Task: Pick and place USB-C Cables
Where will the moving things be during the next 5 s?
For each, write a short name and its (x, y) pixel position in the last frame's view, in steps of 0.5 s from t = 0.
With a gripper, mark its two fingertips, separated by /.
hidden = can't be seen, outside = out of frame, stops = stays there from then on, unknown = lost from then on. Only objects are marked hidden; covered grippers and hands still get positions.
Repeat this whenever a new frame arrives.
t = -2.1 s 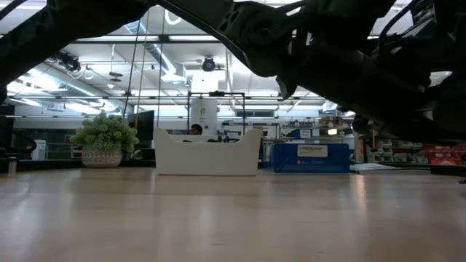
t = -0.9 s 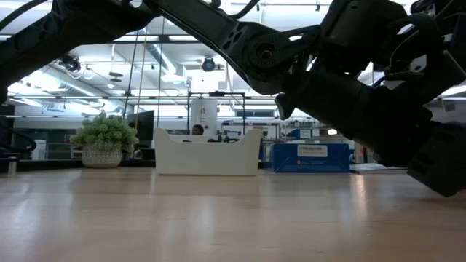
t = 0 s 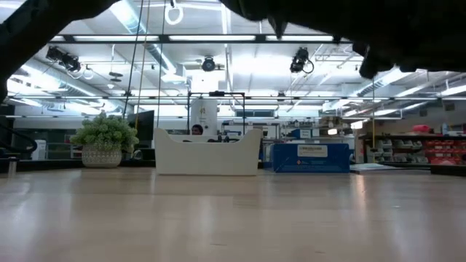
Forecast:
red and purple coiled USB-C cable: hidden hidden hidden hidden hidden (220, 134) (220, 138) (219, 141) stops
white plastic bin: (208, 154) (208, 154) (208, 154) (211, 154) (215, 154) (218, 154) (220, 154) stops
robot's left gripper: outside outside outside (238, 17)/(239, 16) (205, 96)/(205, 96) (209, 127)/(209, 127) (204, 147)/(206, 145) (239, 93)/(242, 87) (229, 20)/(229, 19) outside (210, 17)/(211, 17)

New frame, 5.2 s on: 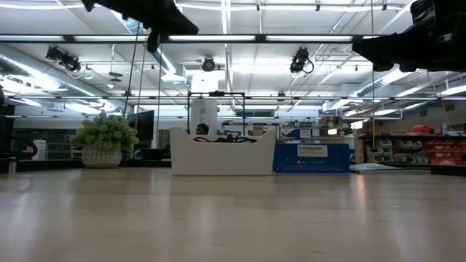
robot's left gripper: (200, 30)/(201, 30) (167, 44)/(167, 44) (142, 54)/(143, 54) (136, 63)/(136, 63) (135, 67)/(135, 66) (138, 81)/(138, 80) (136, 79)/(136, 79) (126, 84)/(126, 84) (126, 86)/(126, 85) (127, 81)/(127, 81) (127, 80)/(127, 80)

